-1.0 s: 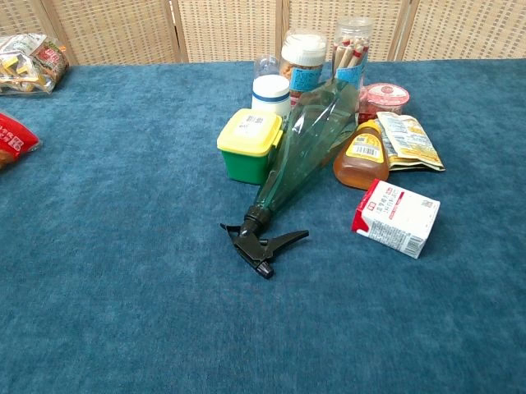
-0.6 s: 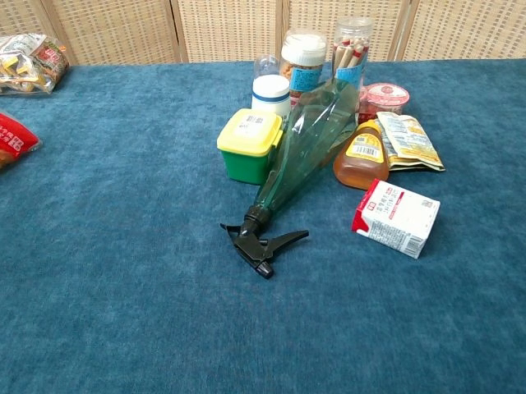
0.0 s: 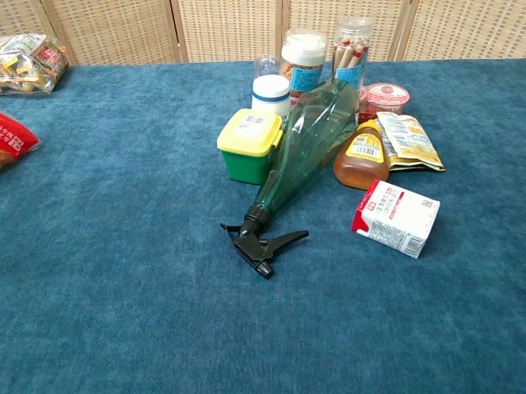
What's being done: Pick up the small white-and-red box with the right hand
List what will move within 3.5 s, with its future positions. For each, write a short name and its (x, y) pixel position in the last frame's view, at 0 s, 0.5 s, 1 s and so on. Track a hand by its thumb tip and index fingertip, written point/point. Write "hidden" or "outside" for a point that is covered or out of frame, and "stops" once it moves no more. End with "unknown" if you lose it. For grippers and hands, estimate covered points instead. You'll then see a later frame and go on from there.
small white-and-red carton: (396, 218) (396, 218) (396, 218) (396, 218) (396, 218) (401, 216) (419, 180) (447, 96)
right robot hand: outside (515, 210)/(489, 101) (442, 236)/(422, 134) (421, 256)/(399, 157) (401, 254)/(384, 161) (395, 240)/(389, 166) (415, 191)/(417, 144) (452, 100)/(455, 62)

